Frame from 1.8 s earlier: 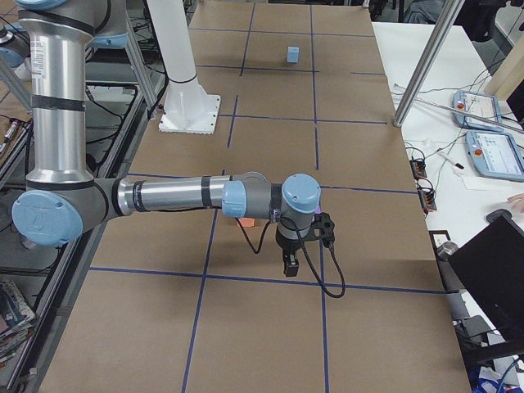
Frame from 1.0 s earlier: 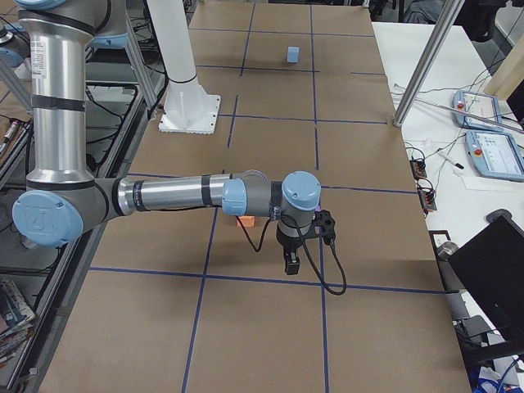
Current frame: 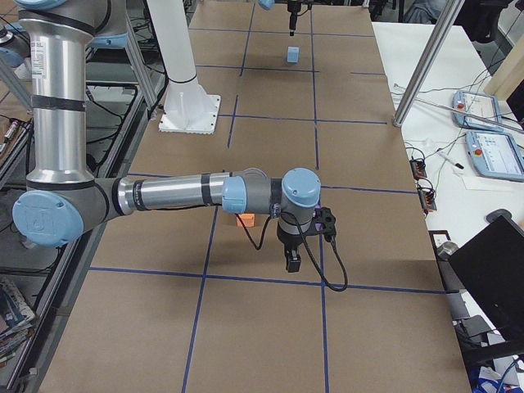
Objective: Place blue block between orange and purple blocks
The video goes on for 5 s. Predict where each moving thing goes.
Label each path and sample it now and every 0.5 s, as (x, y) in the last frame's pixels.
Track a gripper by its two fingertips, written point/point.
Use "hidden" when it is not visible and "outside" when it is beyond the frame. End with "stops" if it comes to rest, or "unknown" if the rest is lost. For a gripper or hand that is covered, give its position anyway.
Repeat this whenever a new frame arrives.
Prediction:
light blue block: (292, 55) (292, 55) (293, 55) (295, 56) (293, 75) (291, 92) (289, 99) (286, 106) (284, 112) stops
robot's left gripper: (293, 33)/(291, 39) (291, 48)/(291, 54) (291, 53)/(290, 61) (293, 58)/(292, 63) (295, 73)/(295, 78) (287, 103)/(288, 110) (283, 110)/(284, 119) (295, 86)/(297, 98) (301, 47)/(299, 58) (299, 24)/(296, 34) (298, 21)/(296, 30)
robot's right gripper: (285, 240)/(290, 268) (285, 240)/(290, 268) (285, 241)/(289, 269) (285, 241)/(289, 269) (285, 241)/(289, 269) (285, 241)/(289, 269) (285, 240)/(290, 268) (290, 229)/(297, 256) (300, 187)/(307, 209) (302, 137)/(306, 155) (290, 107)/(291, 122)

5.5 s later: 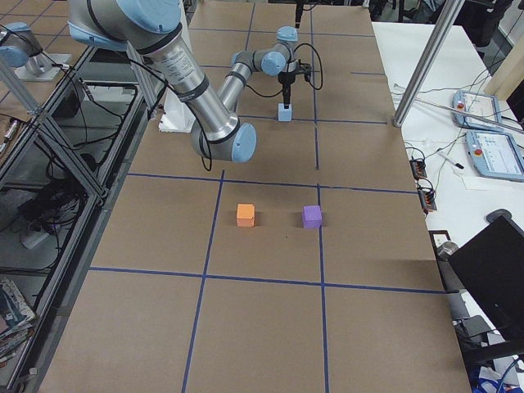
light blue block: (284, 112) (286, 113) (288, 114) (290, 115) (287, 145) (283, 178) (280, 212) (279, 219) (279, 219) (279, 219) hidden
robot's left gripper: (298, 22)/(296, 31) (298, 22)/(296, 31) (298, 22)/(296, 31) (298, 22)/(296, 31) (297, 22)/(296, 31) (297, 22)/(296, 31) (297, 22)/(296, 31) (297, 22)/(296, 31) (298, 4)/(294, 12) outside outside
robot's right gripper: (286, 97)/(286, 109) (286, 103)/(286, 114) (283, 109)/(284, 120) (291, 116)/(291, 124) (298, 149)/(300, 159) (291, 191)/(293, 203) (282, 206)/(283, 219) (287, 199)/(289, 219) (291, 222)/(297, 246) (281, 235)/(286, 263) (276, 239)/(280, 267)

